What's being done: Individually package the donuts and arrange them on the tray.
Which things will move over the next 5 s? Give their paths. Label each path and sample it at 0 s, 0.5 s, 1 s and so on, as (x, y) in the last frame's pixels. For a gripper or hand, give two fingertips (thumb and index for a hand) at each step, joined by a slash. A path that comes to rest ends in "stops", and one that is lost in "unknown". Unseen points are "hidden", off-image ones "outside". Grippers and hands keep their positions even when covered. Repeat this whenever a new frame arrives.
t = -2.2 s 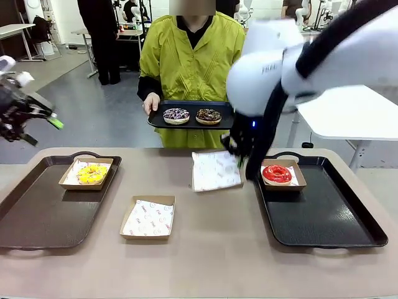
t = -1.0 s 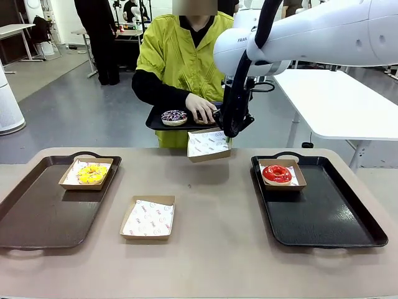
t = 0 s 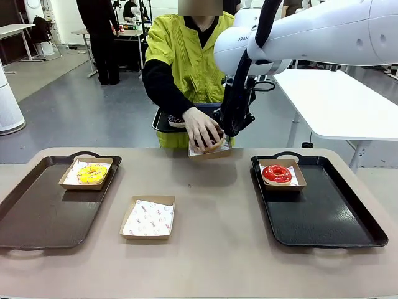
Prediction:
paper-lined cardboard box: (210, 143) (210, 144) (212, 144) (260, 146) (315, 163) (333, 188) (333, 192) (333, 191) (333, 191) (333, 192) (331, 201)
chocolate donut with sprinkles: (208, 141) (209, 144) (211, 143) (257, 147) (310, 166) (328, 190) (328, 195) (328, 194) (328, 194) (328, 195) (326, 204)
white-drizzled sprinkle donut: (180, 120) (185, 121) (182, 120) (171, 121) (166, 120) (169, 120) (174, 120) (176, 120) stops
small black serving tray: (198, 118) (201, 119) (199, 119) (189, 120) (183, 119) (187, 119) (192, 119) (194, 120) stops
hand on the left: (222, 132)/(219, 141) (205, 116)/(203, 125) (157, 111)/(152, 121) (147, 115)/(144, 120) (141, 115)/(137, 120) (144, 114)/(141, 119) (150, 113)/(146, 118) (152, 113)/(148, 118) stops
hand on the right: (243, 111)/(246, 116) (248, 110)/(251, 115) (244, 111)/(247, 116) (231, 115)/(235, 120) (225, 115)/(230, 119) (229, 115)/(234, 119) (235, 116)/(240, 121) stops
robot's left gripper: outside outside outside outside (52, 137)/(24, 155) (93, 160)/(61, 169) (118, 179)/(85, 183) (133, 205)/(102, 207) (137, 206)/(106, 208) (136, 207)/(105, 209) (138, 211)/(108, 212)
robot's right gripper: (229, 141)/(229, 141) (229, 141)/(229, 141) (229, 141)/(229, 141) (283, 131)/(282, 131) (342, 163)/(341, 163) (355, 187)/(354, 187) (353, 188)/(352, 188) (353, 187)/(353, 187) (353, 187)/(353, 187) (353, 188)/(353, 188) (352, 198)/(351, 198)

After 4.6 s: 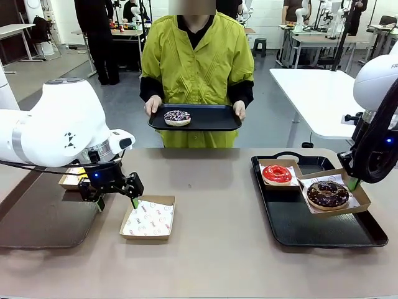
paper-lined cardboard box: (333, 192) (330, 203) (327, 207) (328, 212) stops
paper-lined cardboard box: (149, 217) (149, 217) (149, 217) (149, 217) (149, 217) (150, 217) (142, 181) (140, 150) (144, 140) stops
chocolate donut with sprinkles: (328, 196) (326, 206) (323, 209) (324, 214) stops
white-drizzled sprinkle donut: (177, 118) (177, 118) (177, 118) (177, 118) (177, 118) (175, 116) (175, 115) (175, 114) (174, 115) (172, 99) (165, 111)
hand on the left: (154, 111)/(149, 116) (154, 111)/(150, 116) (155, 111)/(149, 115) (155, 112)/(149, 116) (155, 112)/(149, 116) (155, 110)/(148, 114) (153, 107)/(147, 115) (173, 93)/(165, 101) (185, 109)/(180, 115) (185, 97)/(179, 101) (180, 97)/(175, 101)
robot's left gripper: (136, 207)/(105, 209) (139, 212)/(108, 212) (142, 213)/(112, 214) (141, 215)/(119, 215) (135, 216)/(127, 216) (131, 214)/(131, 214) (121, 182)/(121, 182) (118, 142)/(118, 142) (123, 136)/(123, 136) stops
robot's right gripper: (353, 188)/(353, 188) (351, 199)/(350, 199) (347, 203)/(346, 203) (360, 205)/(334, 201) (361, 205)/(334, 201) (365, 203)/(332, 197) outside/(380, 171) outside outside outside outside

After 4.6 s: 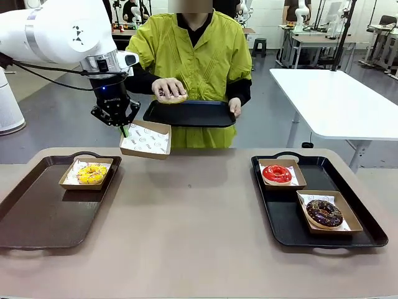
paper-lined cardboard box: (146, 140) (146, 140) (146, 141) (146, 142) (146, 142) (142, 143) (89, 156) (44, 169) (32, 176) (32, 181) (35, 186)
white-drizzled sprinkle donut: (172, 95) (163, 115) (154, 135) (150, 143) (150, 143) (146, 145) (95, 160) (46, 175) (32, 183) (34, 187) (39, 192)
small black serving tray: (190, 114) (191, 115) (193, 116) (190, 116) (184, 117) (182, 117) (186, 116) (207, 111) (235, 103) (262, 96) (287, 94)
hand on the left: (185, 93)/(178, 97) (179, 98)/(174, 102) (174, 103)/(170, 108) (163, 107)/(159, 112) (149, 110)/(144, 115) (140, 112)/(135, 117) (143, 112)/(138, 117) (166, 109)/(163, 115) (207, 105)/(205, 111) (253, 102)/(250, 107) (292, 104)/(288, 109)
hand on the right: (232, 111)/(237, 116) (233, 112)/(238, 117) (234, 112)/(239, 117) (232, 113)/(237, 118) (227, 113)/(232, 118) (225, 113)/(230, 118) (228, 111)/(233, 116) (246, 105)/(249, 108) (263, 94)/(264, 97) (274, 83)/(271, 88) (285, 78)/(280, 83)
robot's left gripper: (126, 136)/(126, 136) (126, 136)/(125, 136) (126, 136)/(125, 136) (126, 136)/(125, 136) (126, 136)/(125, 136) (124, 137)/(123, 137) (71, 147)/(70, 147) (7, 162)/(6, 162) (9, 175)/(9, 175) (10, 174)/(10, 174) (13, 180)/(12, 180)

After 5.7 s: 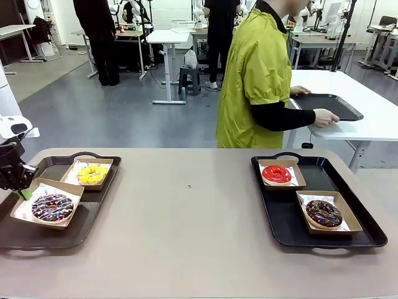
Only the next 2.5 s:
small black serving tray: (326, 107) (335, 112) (338, 115) stops
hand on the left: (338, 119)/(333, 123) (348, 125)/(350, 131) stops
hand on the right: (310, 92)/(305, 95) (321, 94)/(314, 98) (323, 96)/(317, 100) (322, 99)/(316, 101) stops
robot's left gripper: (27, 198)/(26, 198) (43, 199)/(17, 201) (42, 197)/(19, 199) (45, 194)/(16, 197) (33, 158)/(13, 172) outside

